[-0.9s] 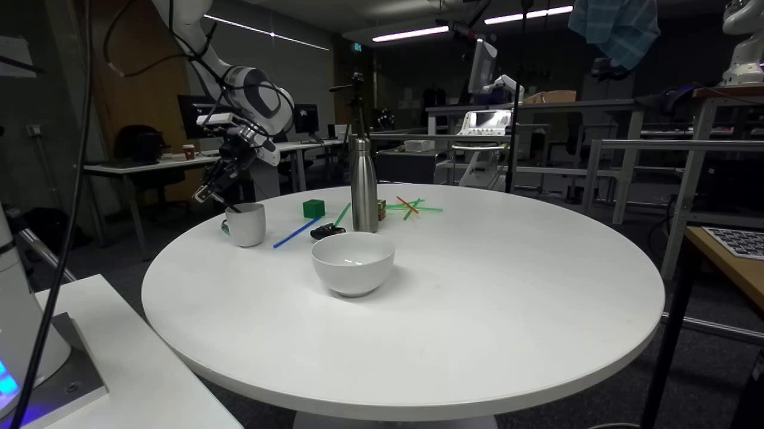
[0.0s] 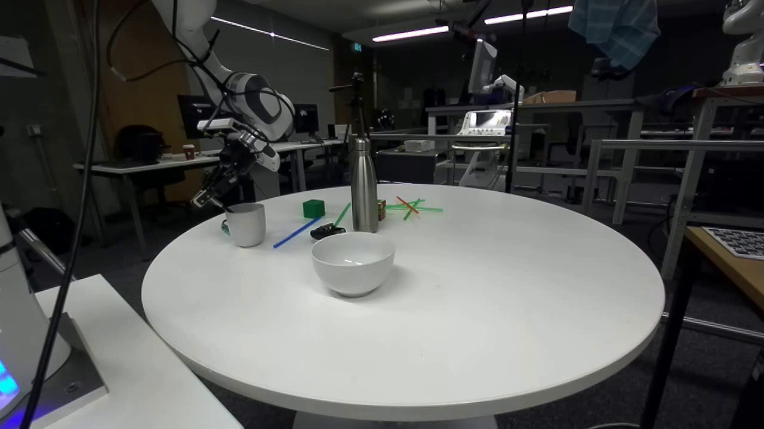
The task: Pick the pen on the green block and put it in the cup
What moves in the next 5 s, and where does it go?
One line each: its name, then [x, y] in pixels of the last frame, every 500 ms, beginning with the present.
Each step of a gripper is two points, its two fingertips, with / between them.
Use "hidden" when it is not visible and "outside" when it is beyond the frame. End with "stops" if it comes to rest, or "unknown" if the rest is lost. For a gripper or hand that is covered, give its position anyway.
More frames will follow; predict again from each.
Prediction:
dark pen: [228, 210] [228, 210] [228, 210] [228, 210] [232, 213] [238, 218] stops
gripper: [197, 206]/[196, 206] [197, 206]/[196, 206] [197, 206]/[196, 206] [197, 206]/[196, 206] [198, 207]/[195, 206] [204, 207]/[191, 203] [208, 203]/[190, 199] [207, 195]/[187, 191] [216, 185]/[195, 182] [215, 172]/[192, 170] [211, 156]/[187, 156]

